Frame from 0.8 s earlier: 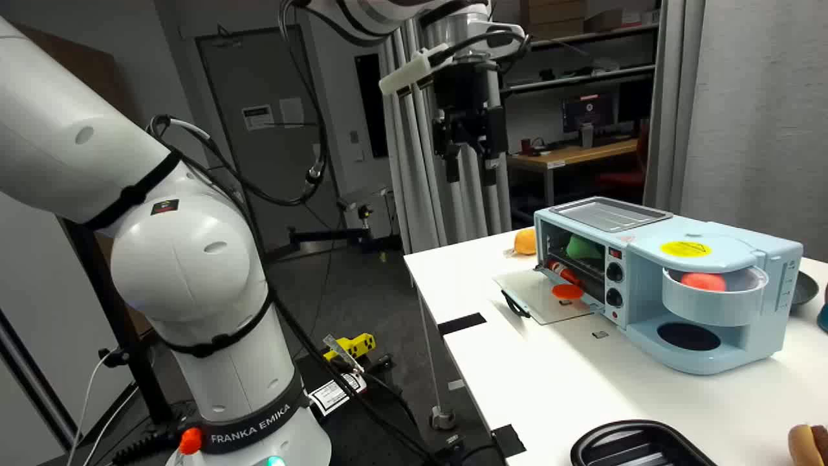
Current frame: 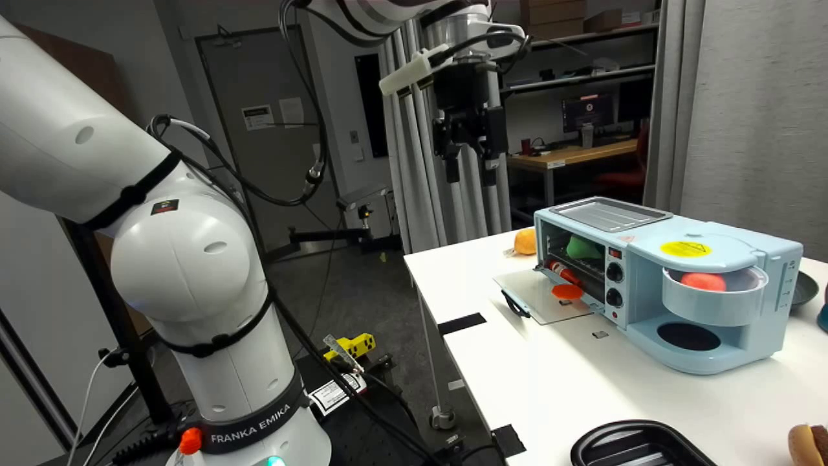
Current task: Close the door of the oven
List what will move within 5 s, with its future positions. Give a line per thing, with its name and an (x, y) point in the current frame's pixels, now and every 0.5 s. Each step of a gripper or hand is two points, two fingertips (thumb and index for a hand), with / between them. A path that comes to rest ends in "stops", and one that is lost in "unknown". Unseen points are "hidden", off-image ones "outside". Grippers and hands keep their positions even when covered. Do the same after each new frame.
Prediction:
human hand on the left: outside outside (56, 379)/(66, 387) (58, 374)/(68, 382) (63, 365)/(71, 374) (62, 365)/(70, 374) (69, 371)/(77, 381) stops
human hand on the right: outside outside (18, 215)/(53, 214) (33, 226)/(73, 224) (59, 244)/(107, 242) (82, 257)/(122, 256) (99, 262)/(135, 262) (96, 258)/(134, 259) (91, 253)/(131, 255) (86, 248)/(127, 251) (105, 248)/(142, 252)
gripper: (490, 185)/(457, 183) (490, 185)/(457, 183) (490, 185)/(457, 183) (494, 193)/(461, 190) (499, 226)/(470, 218) (498, 256)/(474, 244) (490, 281)/(468, 266) (490, 290)/(468, 274) (490, 293)/(468, 277) (495, 311)/(475, 292) (504, 328)/(484, 307)

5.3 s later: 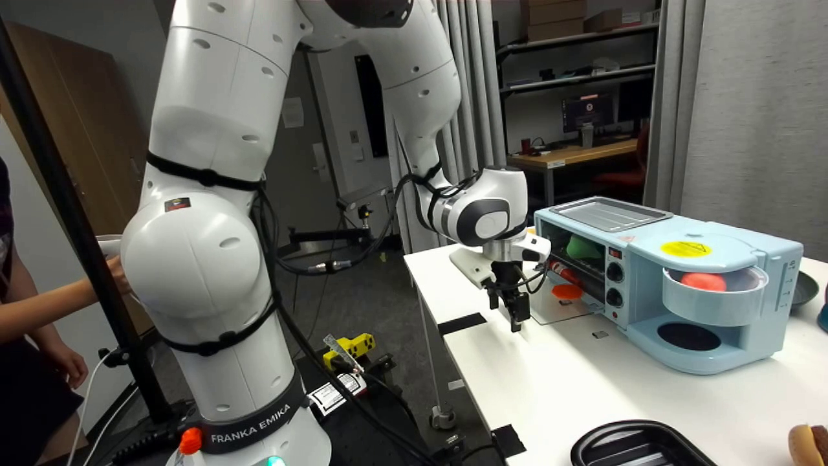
glass oven door with black handle: (543, 295) (543, 295) (543, 291) (552, 279) (561, 267) (570, 257) stops
human hand on the left: (72, 375)/(80, 387) (74, 375)/(81, 387) (79, 377)/(88, 387) (82, 375)/(91, 386) (84, 373)/(93, 384) (85, 371)/(94, 383) (85, 371)/(94, 383) (83, 371)/(93, 383) (83, 371)/(93, 382) (87, 369)/(97, 380) (92, 366)/(101, 377)
human hand on the right: (119, 249)/(153, 252) (120, 239)/(151, 239) (85, 211)/(121, 202) (78, 195)/(114, 185) (76, 181)/(112, 172) (72, 168)/(108, 160) (54, 156)/(91, 146) (20, 136)/(56, 126) (5, 142)/(34, 135) (16, 192)/(42, 194) (27, 243)/(49, 253)
gripper: (514, 329)/(494, 308) (527, 330)/(506, 310) (528, 327)/(507, 308) (530, 308)/(507, 294) (540, 282)/(515, 271) (564, 258)/(539, 250) (575, 245)/(549, 238) (571, 228)/(546, 222) (565, 209)/(540, 206) (560, 197)/(535, 195) (560, 198)/(535, 195)

